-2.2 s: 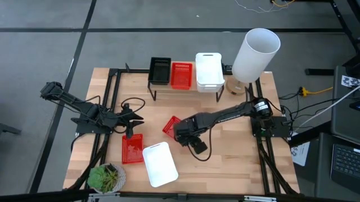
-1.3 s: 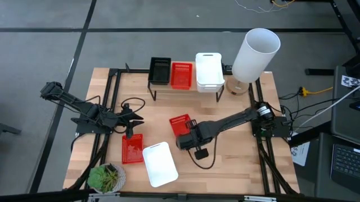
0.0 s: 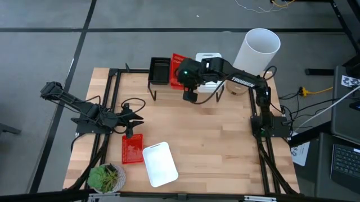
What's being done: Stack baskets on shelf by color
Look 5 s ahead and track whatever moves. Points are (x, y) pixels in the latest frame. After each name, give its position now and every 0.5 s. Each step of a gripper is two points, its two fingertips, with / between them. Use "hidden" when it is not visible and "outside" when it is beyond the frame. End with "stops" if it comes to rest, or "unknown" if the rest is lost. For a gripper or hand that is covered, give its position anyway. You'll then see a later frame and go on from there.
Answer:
red perforated basket: (180, 69) (183, 68) (184, 67) (184, 72) (183, 76) stops
red perforated basket: (133, 149) (133, 149) (133, 149) (133, 149) (133, 149) (133, 149) (133, 149) (133, 149) (133, 149) (133, 149) (147, 145)
white plastic basket: (160, 164) (160, 164) (160, 164) (160, 164) (160, 164) (160, 164) (160, 164) (171, 156) (190, 141) stops
robot's left gripper: (144, 119)/(145, 122) (144, 119)/(145, 122) (144, 119)/(145, 122) (144, 119)/(145, 122) (144, 119)/(145, 122) (152, 131)/(151, 134) (163, 158)/(163, 161) (191, 138)/(191, 141) (155, 138)/(155, 141) (138, 143)/(138, 146) (154, 142)/(154, 145)
robot's right gripper: (185, 84)/(185, 84) (187, 84)/(187, 84) (187, 83)/(187, 82) (185, 83)/(186, 79) (181, 123)/(180, 119) (207, 134)/(206, 129) (220, 121)/(221, 116) (221, 120)/(222, 115) (225, 127)/(225, 122) stops

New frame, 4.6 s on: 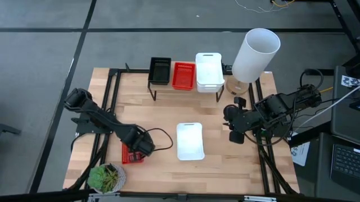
red perforated basket: (133, 149) (151, 144) (161, 142) stops
white plastic basket: (190, 141) (190, 141) (190, 141) (190, 141) (190, 141) (190, 142) (193, 133) (198, 112) (203, 94) (207, 81) (212, 67)
robot's left gripper: (135, 144)/(136, 147) (161, 137)/(162, 140) (160, 140)/(160, 143) (150, 143)/(151, 146) (149, 141)/(149, 144) (150, 139)/(150, 143) (150, 139)/(150, 143) (150, 140)/(151, 143) (151, 139)/(151, 142) stops
robot's right gripper: (224, 125)/(224, 119) (224, 125)/(225, 119) (217, 126)/(218, 121) (201, 128)/(201, 123) (201, 152)/(200, 147) (201, 161)/(200, 156) (201, 160)/(201, 158) (207, 152)/(207, 152) (207, 104)/(207, 104) (219, 79)/(219, 79) (223, 80)/(223, 80)

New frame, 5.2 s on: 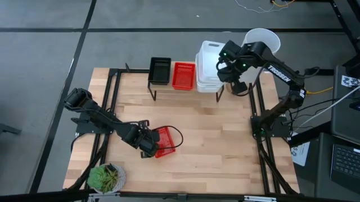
red perforated basket: (161, 142) (161, 142) (161, 142) (161, 142) (161, 142) (164, 141) (173, 135) (183, 122) (181, 89) (180, 70) (183, 72)
white plastic basket: (213, 62) (212, 64) (211, 68) stops
robot's left gripper: (153, 137)/(153, 140) (153, 137)/(153, 140) (153, 137)/(153, 140) (164, 144)/(165, 148) (165, 153)/(165, 157) (163, 155)/(164, 159) (171, 153)/(171, 153) (177, 139)/(177, 139) (177, 98)/(177, 98) (175, 82)/(175, 82) (177, 82)/(177, 82)
robot's right gripper: (223, 82)/(223, 82) (223, 82)/(222, 80) (224, 82)/(222, 78) (225, 91)/(224, 86) (225, 101)/(224, 96) (225, 101)/(224, 96) (225, 97)/(225, 92) (233, 111)/(233, 106) (229, 125)/(229, 121) (226, 132)/(226, 128) (225, 132)/(225, 128)

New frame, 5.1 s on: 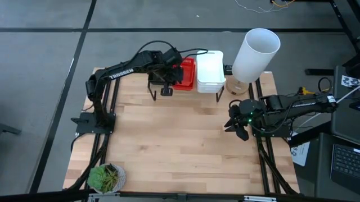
robot's left gripper: (177, 83)/(177, 83) (178, 83)/(178, 83) (179, 82)/(178, 84) (179, 80)/(179, 83) (159, 100)/(158, 103) (147, 112)/(147, 115) (144, 114)/(144, 116) stops
robot's right gripper: (225, 132)/(225, 128) (225, 132)/(225, 128) (226, 132)/(225, 128) (226, 132)/(226, 128) (224, 130)/(224, 126) (224, 131)/(224, 126) (222, 130)/(223, 125) (220, 132)/(221, 127) (209, 121)/(210, 116) (192, 103)/(193, 98) (179, 100)/(179, 100)

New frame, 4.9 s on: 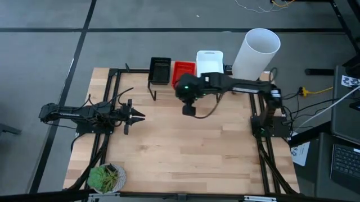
robot's right gripper: (181, 100)/(181, 99) (180, 91)/(180, 91) (183, 88)/(183, 88) (184, 87)/(184, 87) (191, 97)/(191, 97) (200, 95)/(200, 95) (202, 88)/(202, 88) (202, 88)/(202, 88) (193, 104)/(193, 104) (206, 116)/(206, 116) (220, 124)/(220, 124)

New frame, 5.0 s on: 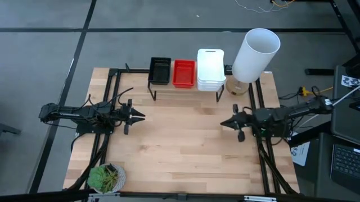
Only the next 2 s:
robot's right gripper: (220, 124)/(220, 124) (227, 123)/(227, 123) stops

